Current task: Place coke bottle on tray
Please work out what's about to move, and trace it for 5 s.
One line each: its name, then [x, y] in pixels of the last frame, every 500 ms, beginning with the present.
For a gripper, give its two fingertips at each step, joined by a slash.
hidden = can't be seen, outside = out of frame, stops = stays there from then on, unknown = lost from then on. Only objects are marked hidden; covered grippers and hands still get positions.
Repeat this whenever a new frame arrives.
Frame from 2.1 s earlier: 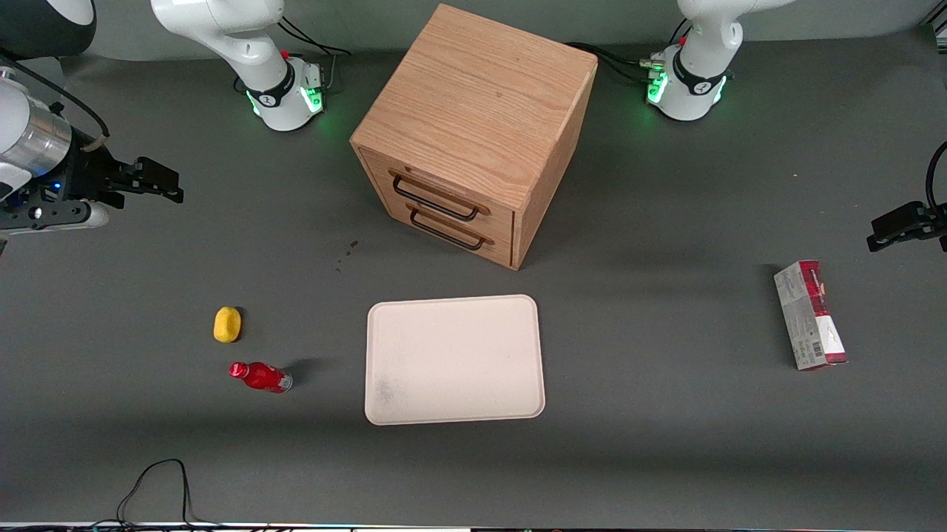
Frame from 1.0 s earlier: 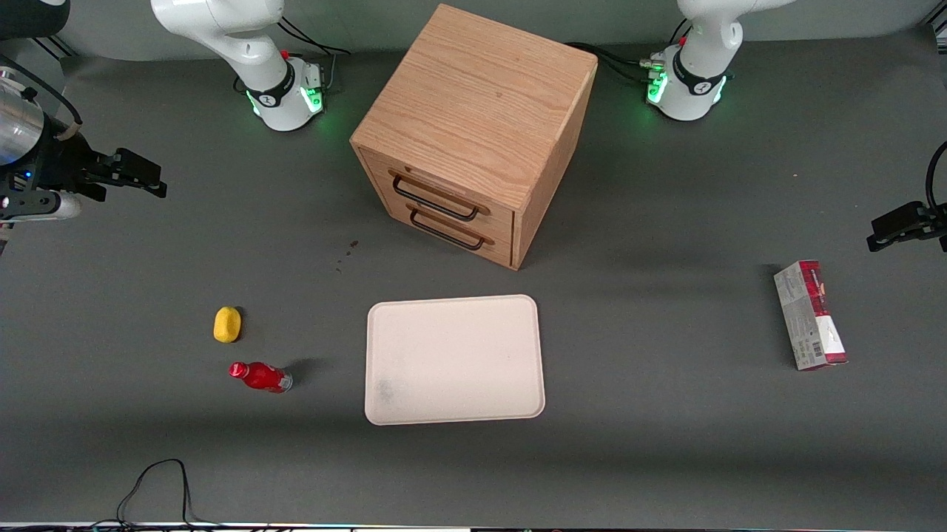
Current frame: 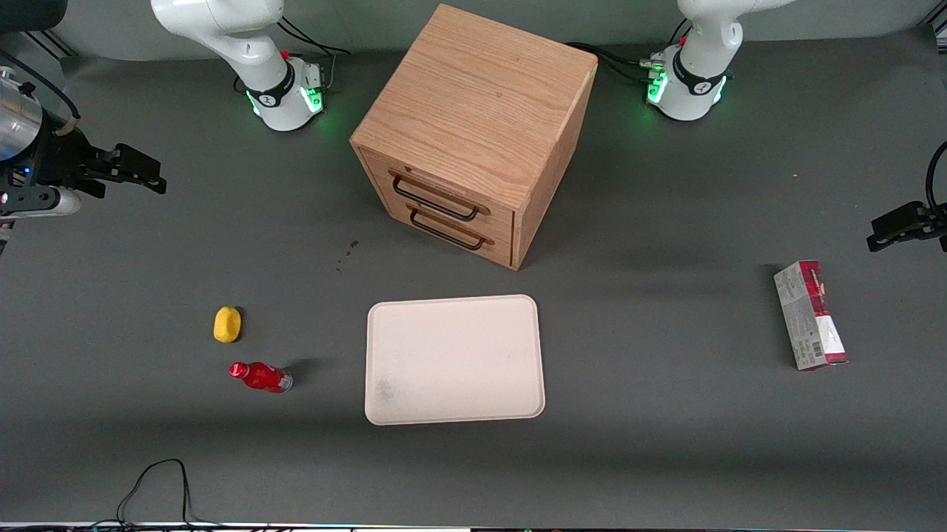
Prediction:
gripper: [108, 194]/[163, 189] [107, 194]/[162, 190] [96, 200]/[153, 196] [99, 265]/[158, 262] [94, 272]/[153, 270] [101, 277]/[160, 274] [111, 297]/[168, 294] [147, 329]/[200, 326] [183, 357]/[232, 354] [199, 373]/[245, 370] [223, 375]/[266, 372]

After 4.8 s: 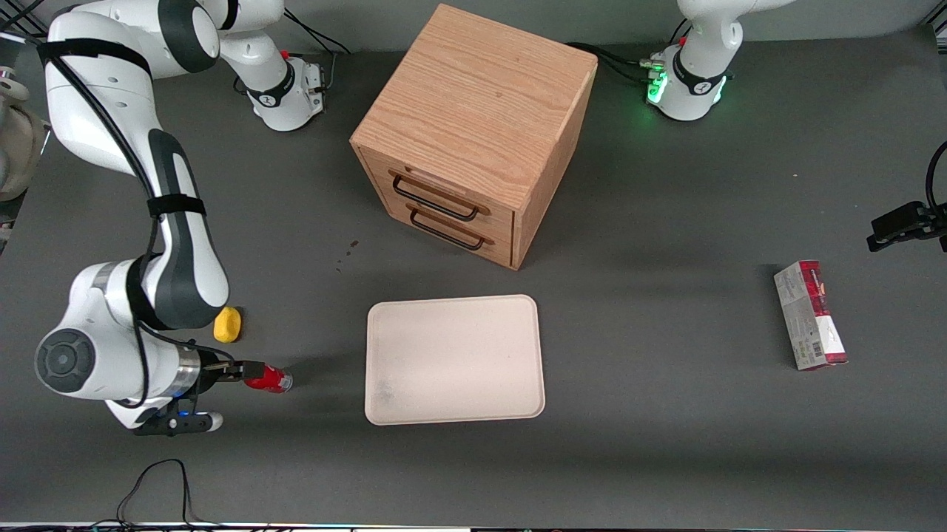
red coke bottle: [262, 377] [262, 377] [263, 377] [264, 377] [265, 377] [253, 357] [214, 297] [194, 268] [207, 266] [268, 297] [329, 329]
gripper: [215, 376]/[259, 373] [223, 375]/[266, 372] [227, 373]/[266, 371] [241, 373]/[255, 372] [241, 373]/[255, 372] [227, 356]/[242, 355] [178, 292]/[195, 291] [144, 250]/[162, 248] [137, 247]/[156, 246] [205, 286]/[222, 289] [293, 318]/[309, 324]

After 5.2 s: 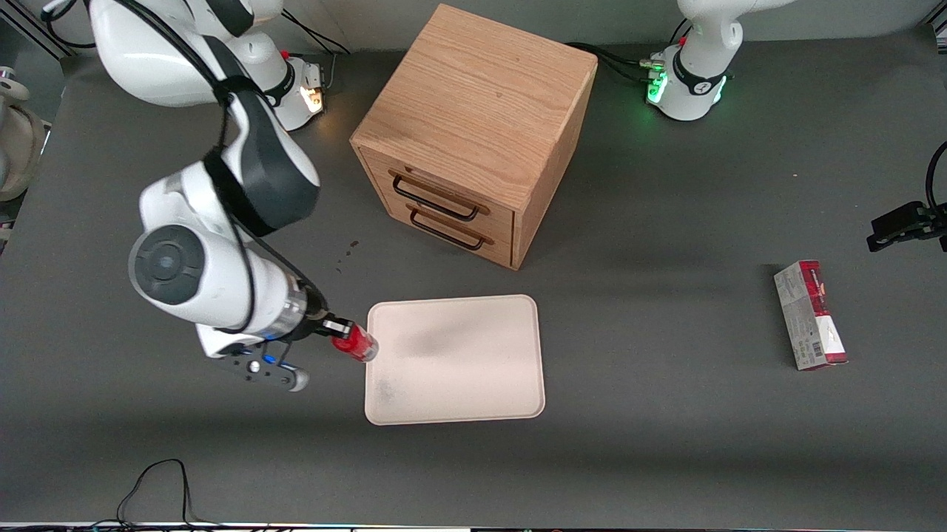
red coke bottle: [354, 341] [380, 367] [385, 379] stops
gripper: [327, 326]/[343, 331] [361, 353]/[376, 357] [369, 364]/[384, 366] [366, 366]/[381, 367] [366, 369]/[381, 370] [354, 372]/[392, 375] [349, 371]/[395, 375] [349, 372]/[394, 376] [311, 359]/[358, 365] [237, 311]/[286, 314] [178, 257]/[225, 257]

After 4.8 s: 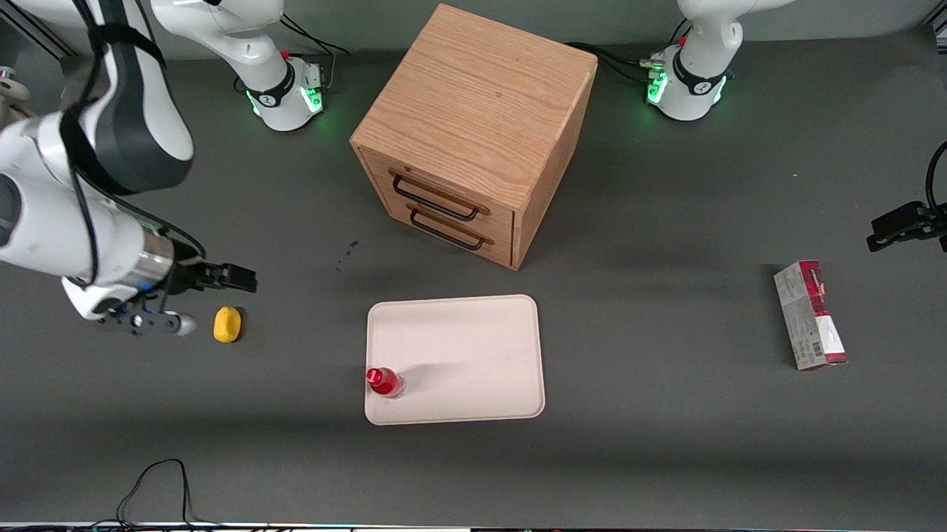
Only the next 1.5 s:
gripper: [207, 286]/[255, 288] [161, 215]/[208, 215] [108, 192]/[155, 194] [116, 201]/[167, 200]

